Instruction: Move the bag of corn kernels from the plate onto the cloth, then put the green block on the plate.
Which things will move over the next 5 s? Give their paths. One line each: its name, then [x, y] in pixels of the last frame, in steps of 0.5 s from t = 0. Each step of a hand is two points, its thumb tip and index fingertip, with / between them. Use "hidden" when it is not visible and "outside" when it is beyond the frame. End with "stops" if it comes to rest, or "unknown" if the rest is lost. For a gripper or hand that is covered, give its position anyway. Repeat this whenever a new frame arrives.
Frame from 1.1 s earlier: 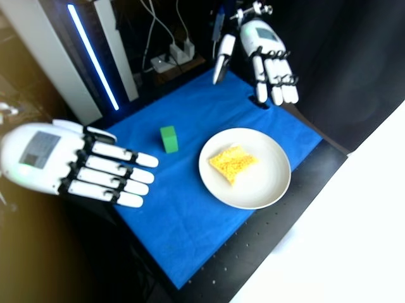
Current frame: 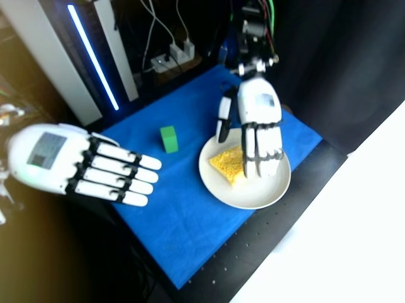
bag of yellow corn kernels: [233, 164] [233, 153] [224, 121] [212, 85] [211, 92] [209, 99] [208, 103] stops
white round plate: [245, 169] [242, 160] stops
left robot hand: [118, 146]/[159, 165] [118, 146]/[160, 165] [120, 144]/[162, 163] [122, 142]/[163, 161] [140, 137]/[175, 151] [159, 133]/[188, 142] [169, 127]/[194, 134] [167, 120]/[192, 126] [165, 114]/[190, 119] [165, 112]/[188, 115] [165, 110]/[185, 110]
right robot hand: [220, 141]/[250, 177] [226, 141]/[240, 168] [219, 111]/[229, 132] [208, 74]/[219, 89] [214, 71]/[240, 81] [220, 67]/[261, 74] [225, 65]/[274, 70] [226, 65]/[274, 71] [228, 66]/[274, 71] stops

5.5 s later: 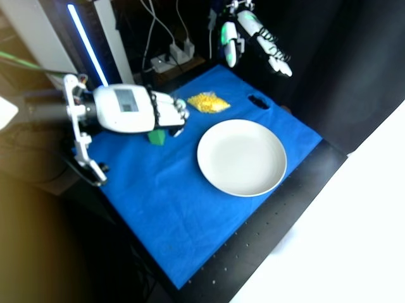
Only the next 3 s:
green block: [156, 133] hidden hidden hidden hidden [232, 159] [232, 159]
left robot hand: [166, 109]/[182, 105] [155, 119]/[167, 118] [187, 96]/[203, 94] [216, 98]/[233, 95] [229, 121]/[247, 120] [242, 121]/[261, 122] [250, 93]/[273, 98]

